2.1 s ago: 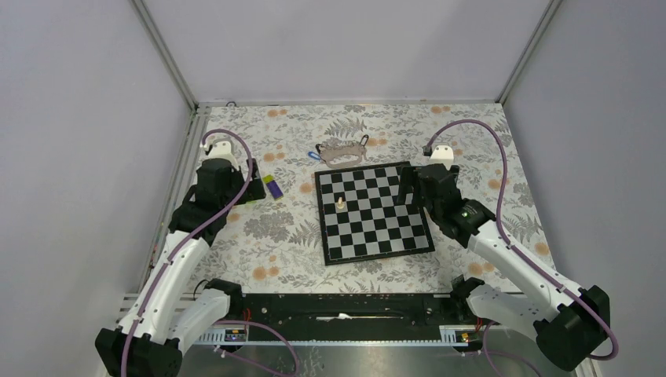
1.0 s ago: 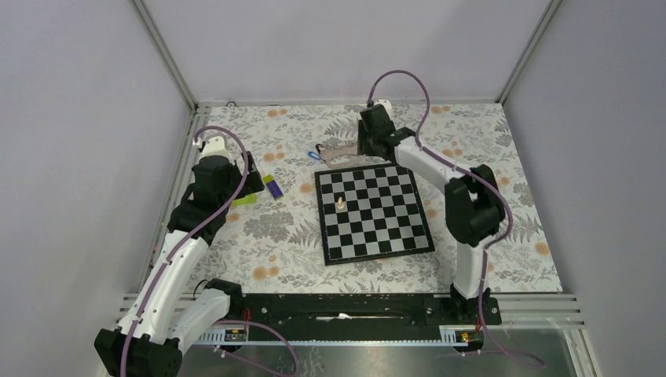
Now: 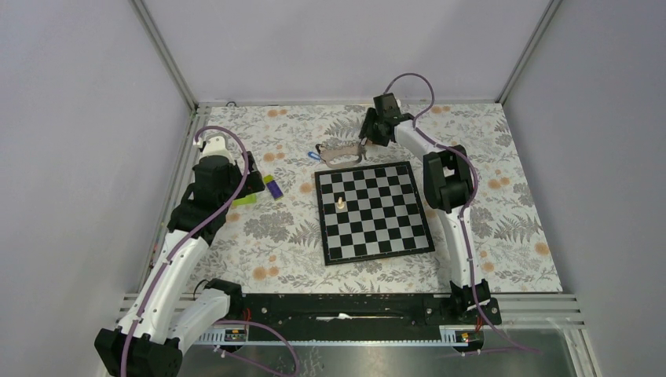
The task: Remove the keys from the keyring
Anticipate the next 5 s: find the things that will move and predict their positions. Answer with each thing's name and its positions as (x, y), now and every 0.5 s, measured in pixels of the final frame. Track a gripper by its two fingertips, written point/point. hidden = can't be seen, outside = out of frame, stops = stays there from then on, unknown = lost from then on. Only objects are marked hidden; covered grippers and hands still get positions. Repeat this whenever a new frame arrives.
metal keyring plate with key tags: (341, 154) (341, 154) (341, 154) (343, 155) (351, 152) (369, 145) (383, 147) (382, 174) (376, 207) (383, 229) (388, 228)
robot's left gripper: (228, 182)/(259, 174) (227, 182)/(259, 174) (227, 182)/(258, 174) (227, 182)/(258, 174) (228, 182)/(259, 174) (223, 174)/(253, 165) (253, 147)/(279, 154) (305, 144)/(318, 165) (354, 170)/(360, 204) (384, 182)/(387, 208) (391, 192)/(392, 205)
robot's right gripper: (362, 137)/(374, 142) (361, 136)/(368, 139) (363, 137)/(365, 138) (367, 140)/(367, 140) (380, 128)/(380, 128) (381, 116)/(381, 116) (387, 101)/(387, 101) (376, 140)/(376, 140) (382, 174)/(382, 174) (388, 186)/(388, 186) (386, 188)/(386, 188)

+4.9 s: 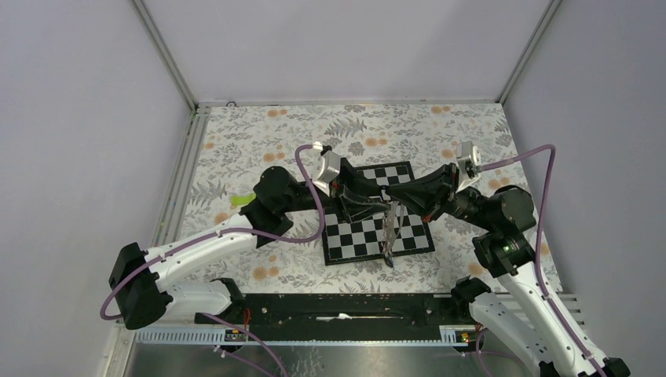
metal keyring plate with key tags: (390, 229) (376, 219) (381, 232) (379, 219) (362, 216) (376, 218) (370, 220) (368, 220) (370, 215) (375, 215) (381, 219)
robot's left gripper: (390, 192)/(391, 206) (396, 198)/(396, 199) (396, 203)/(396, 203) (385, 195)/(386, 195) (382, 192)/(382, 193) (382, 179)/(382, 180) (388, 193)/(388, 194) (391, 196)/(391, 197) (393, 191)/(393, 191) (393, 184)/(393, 185) (394, 182)/(394, 182)
robot's right gripper: (386, 187)/(386, 187) (388, 189)/(388, 189) (390, 204)/(397, 178) (402, 214)/(414, 189) (397, 216)/(409, 190) (395, 201)/(401, 183) (392, 202)/(396, 187) (391, 200)/(394, 188) (391, 203)/(393, 191) (392, 199)/(393, 188) (388, 189)/(390, 183)

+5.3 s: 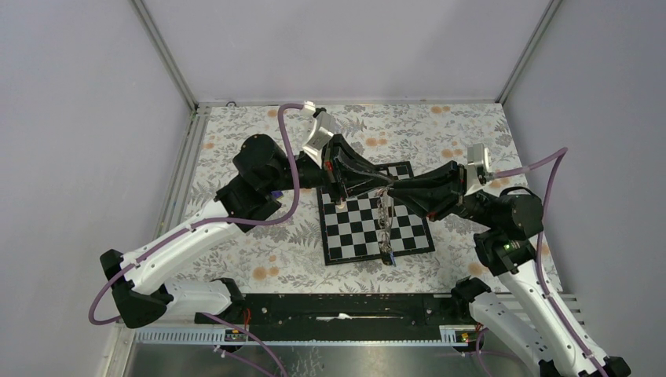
metal keyring plate with key tags: (385, 221) (386, 208) (378, 210) (376, 211) (376, 210) (379, 207) (381, 202) (373, 197) (370, 179) (366, 166) (362, 160)
robot's left gripper: (394, 179)/(394, 179) (395, 176)/(395, 176) (395, 176)/(395, 176) (395, 172)/(395, 172) (394, 165)/(394, 166) (396, 167)/(396, 167) (394, 162)/(394, 162) (387, 155)/(388, 156) (377, 143)/(377, 143) (366, 136)/(368, 136) (359, 131)/(360, 131)
robot's right gripper: (388, 189)/(389, 182) (386, 185)/(387, 180) (386, 181)/(386, 180) (386, 181)/(386, 181) (388, 181)/(388, 181) (389, 177)/(389, 177) (400, 169)/(401, 169) (390, 173)/(393, 167) (386, 162)/(392, 151) (379, 159)/(387, 148) (376, 163)/(384, 153)

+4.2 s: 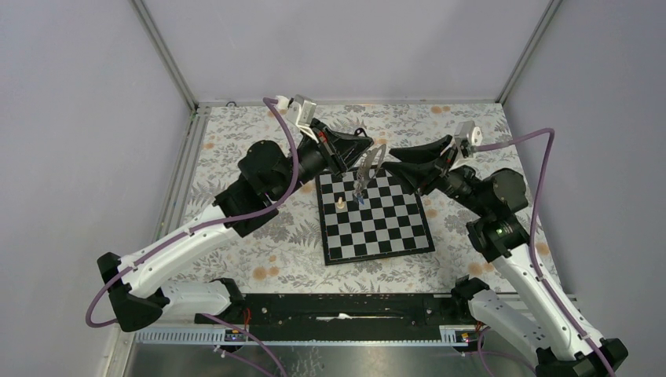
metal keyring plate with key tags: (368, 170) (365, 164) (361, 158) (357, 152) (354, 154) (359, 149) (358, 149) (359, 152) (362, 153) (365, 152) (379, 215)
robot's left gripper: (371, 139)/(372, 139) (364, 136)/(365, 136) (355, 125)/(356, 125) (356, 112)/(357, 112) (357, 110)/(358, 110) (358, 110)/(359, 111) (359, 111)/(360, 111) (361, 111)/(363, 111) (364, 112)/(365, 112) (359, 110)/(361, 110) (317, 116)/(323, 114)
robot's right gripper: (384, 162)/(391, 150) (377, 157)/(385, 147) (370, 179)/(381, 166) (346, 214)/(354, 198) (345, 206)/(353, 194) (344, 202)/(354, 190) (344, 201)/(354, 188) (343, 199)/(354, 186) (342, 190)/(347, 183) (350, 188)/(350, 188) (367, 190)/(367, 190)

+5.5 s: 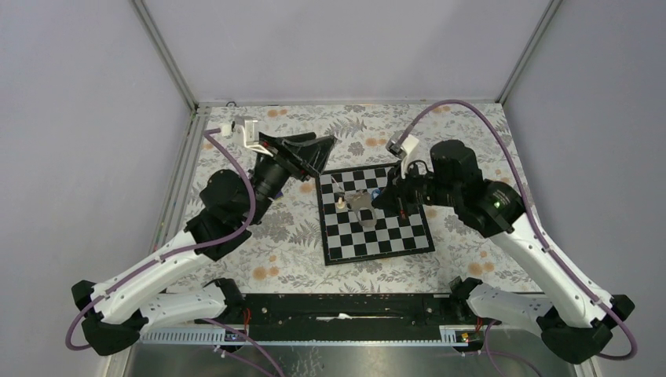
metal keyring plate with key tags: (360, 204) (395, 234) (379, 238) (371, 235) (373, 243) (376, 251) (368, 248) (371, 248) stops
robot's left gripper: (316, 133)/(334, 136) (327, 155)/(349, 178) (349, 188)/(360, 223) (364, 213)/(362, 252) (374, 204)/(372, 242) (379, 208)/(377, 241) (381, 218)/(378, 239) (383, 223)/(381, 238) (383, 226)/(381, 237) (384, 231)/(384, 232) (384, 229)/(384, 231)
robot's right gripper: (374, 203)/(374, 203) (395, 226)/(395, 226) (384, 225)/(384, 225) (380, 233)/(380, 233) stops

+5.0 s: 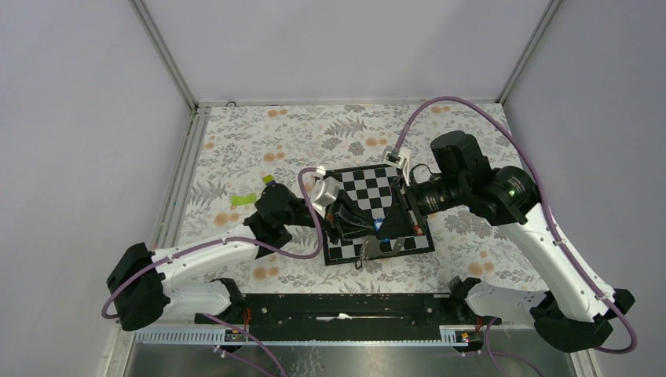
metal keyring plate with key tags: (376, 248) (363, 240) (356, 235) (353, 224) (355, 200) (348, 179) (345, 170) (347, 171) (348, 172) stops
robot's left gripper: (384, 229)/(384, 231) (376, 223)/(376, 224) (372, 220)/(372, 222) (368, 215)/(368, 216) (363, 204)/(363, 205) (361, 189)/(361, 191) (359, 182)/(360, 183) (360, 184)/(360, 185) (360, 192)/(360, 193) stops
robot's right gripper: (378, 236)/(378, 236) (380, 237)/(380, 237) (379, 239)/(379, 239) (373, 233)/(373, 233) (371, 213)/(371, 213) (369, 200)/(369, 199) (369, 209)/(375, 192) (357, 209)/(360, 193) (357, 214)/(358, 193) (355, 211)/(354, 193) (354, 203)/(354, 196)

